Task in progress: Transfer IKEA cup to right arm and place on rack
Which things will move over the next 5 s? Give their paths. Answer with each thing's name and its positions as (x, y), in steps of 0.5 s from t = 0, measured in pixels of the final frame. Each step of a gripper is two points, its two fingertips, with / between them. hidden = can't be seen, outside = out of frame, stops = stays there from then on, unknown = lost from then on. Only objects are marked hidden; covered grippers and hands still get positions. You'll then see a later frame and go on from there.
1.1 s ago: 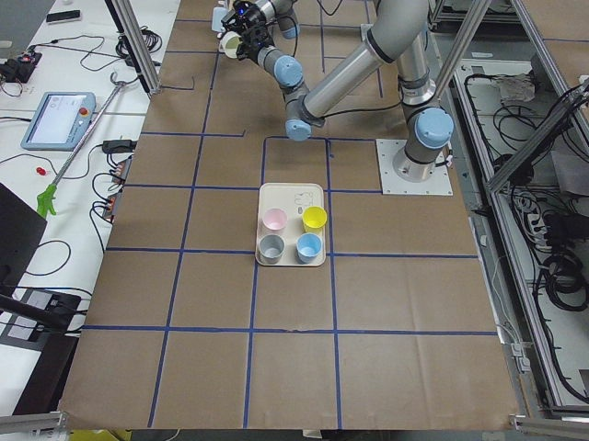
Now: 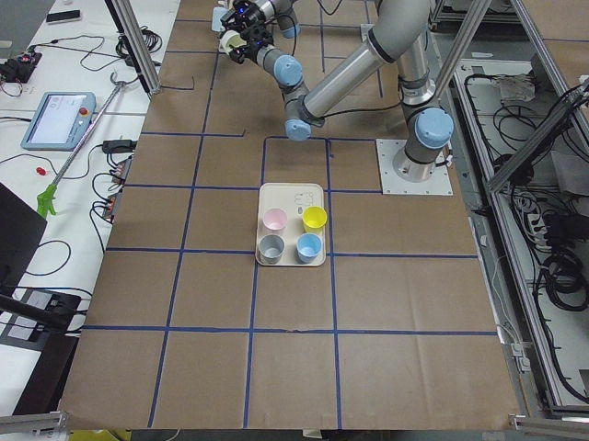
cream cup: (231, 41) (227, 28) (224, 15) (221, 3) hidden hidden hidden hidden hidden hidden hidden
robot's left gripper: (232, 47)/(252, 34) (222, 59)/(241, 44) (209, 76)/(225, 57) (200, 89)/(210, 68) (215, 87)/(218, 67) (245, 79)/(246, 61) (265, 79)/(265, 61) (266, 76)/(269, 59) stops
robot's right gripper: (219, 40)/(226, 53) (218, 38)/(225, 51) (211, 18)/(218, 32) outside outside outside outside outside outside outside outside

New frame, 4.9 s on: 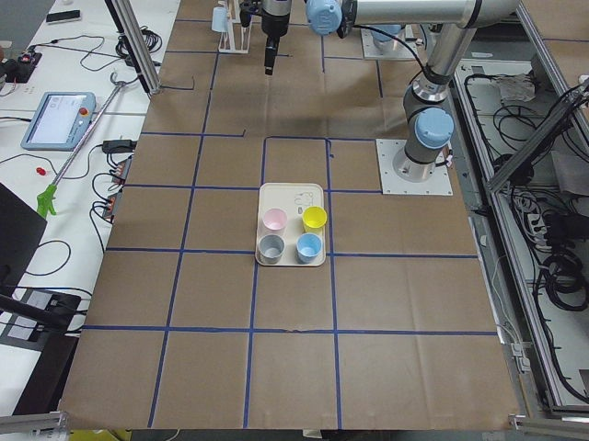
robot's right gripper: outside outside outside outside outside outside (293, 4)/outside (308, 0)/outside outside outside outside

